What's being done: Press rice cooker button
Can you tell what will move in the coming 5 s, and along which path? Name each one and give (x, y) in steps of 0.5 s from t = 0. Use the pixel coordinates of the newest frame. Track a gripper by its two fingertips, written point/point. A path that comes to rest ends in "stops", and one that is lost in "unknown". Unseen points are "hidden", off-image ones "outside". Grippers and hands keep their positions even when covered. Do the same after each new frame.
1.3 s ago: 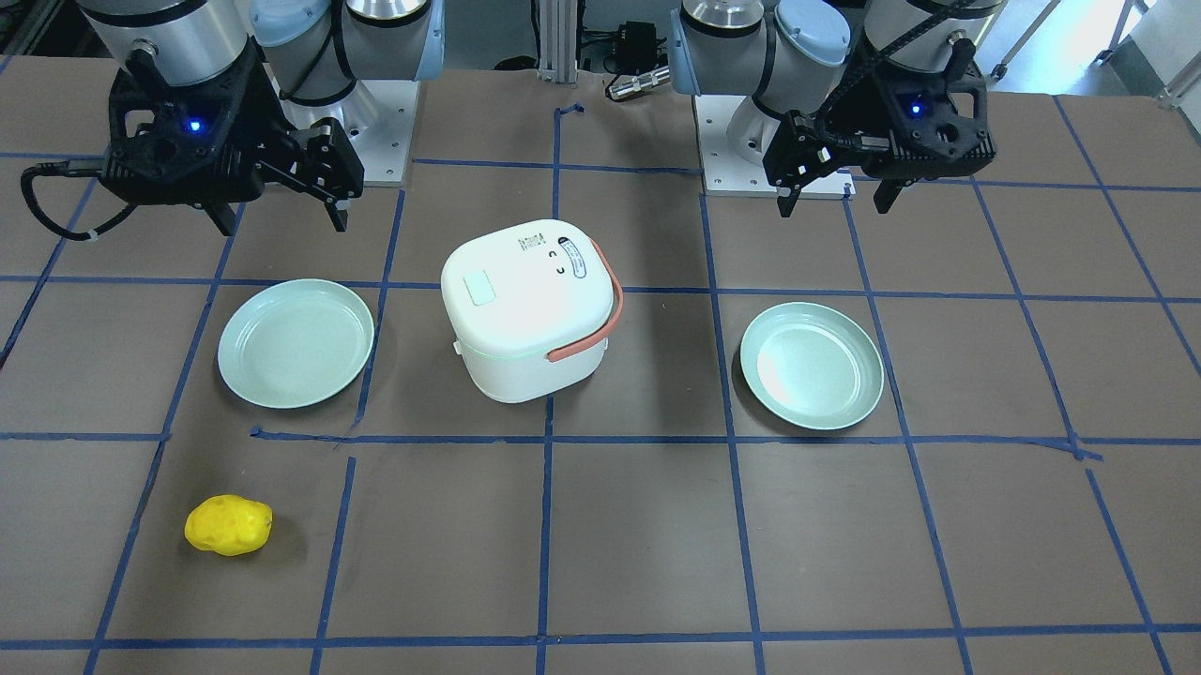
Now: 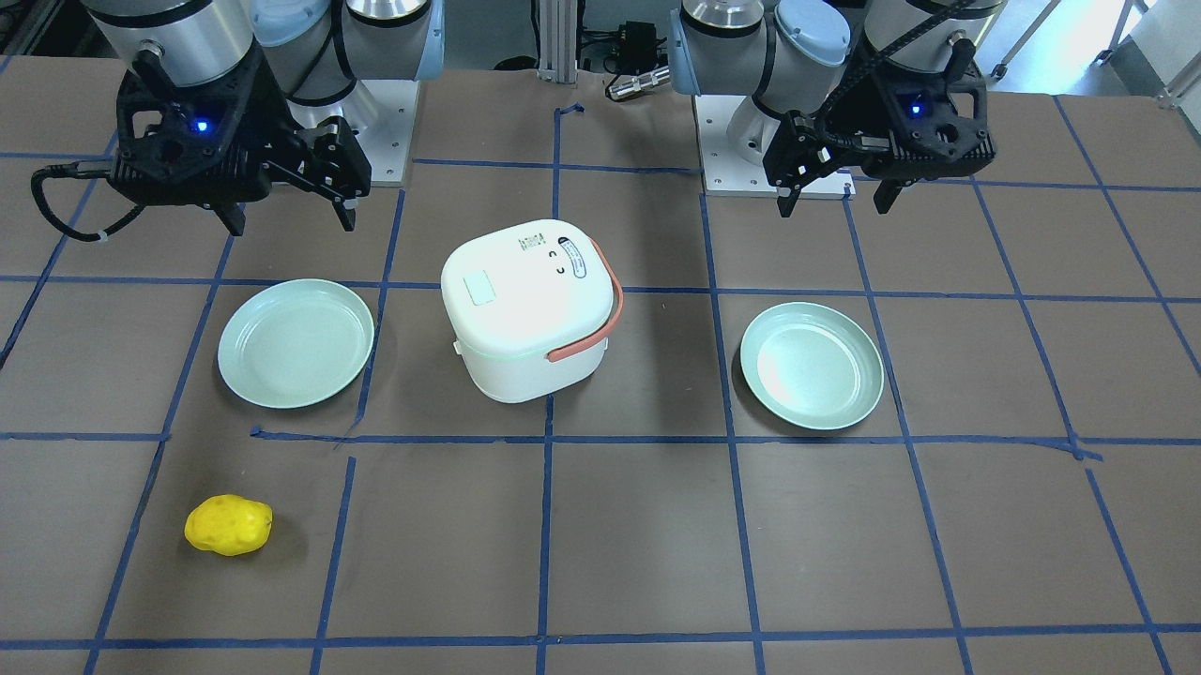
robot's right gripper: (345, 224)/(242, 228) (343, 227)/(240, 230) (358, 228)/(259, 229) (393, 233)/(346, 235) (433, 258)/(433, 258) (457, 286)/(457, 286) (475, 296)/(475, 296) (475, 297)/(475, 297) (475, 295)/(475, 295) (477, 286)/(477, 286) (488, 261)/(427, 268)

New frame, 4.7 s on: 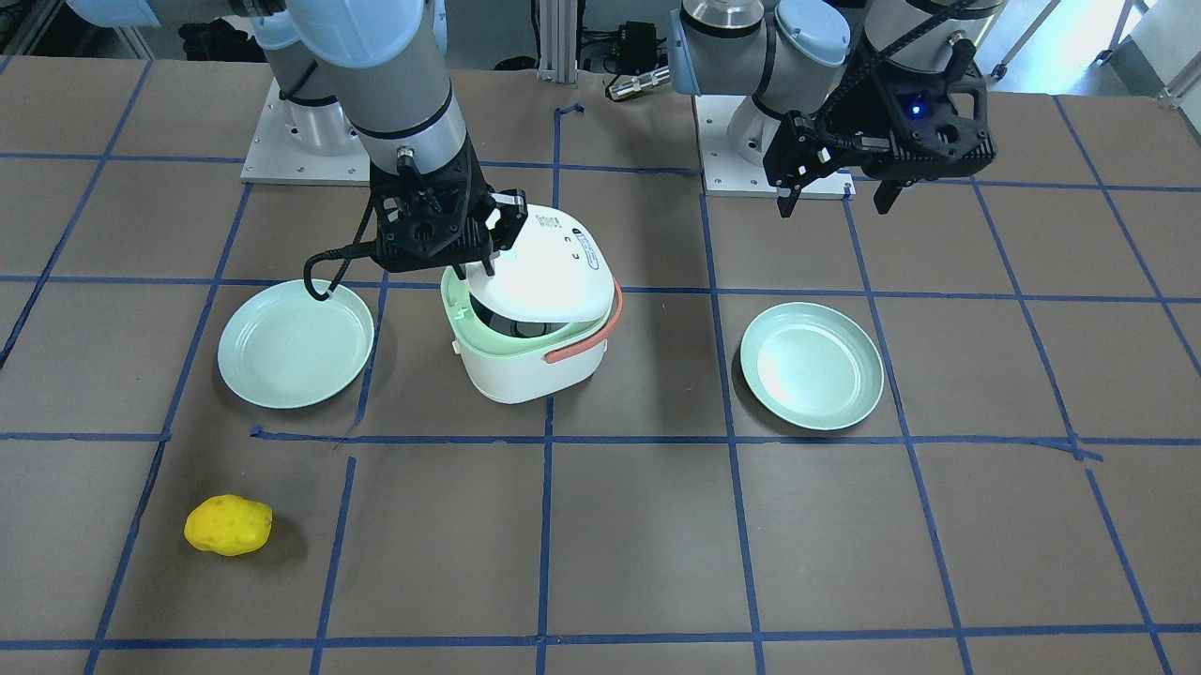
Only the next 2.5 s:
robot's right gripper: (480, 271)/(471, 273) (468, 263)/(378, 270) (376, 277)/(278, 274) (313, 270)/(215, 265) (298, 250)/(199, 238) (298, 247)/(199, 234)

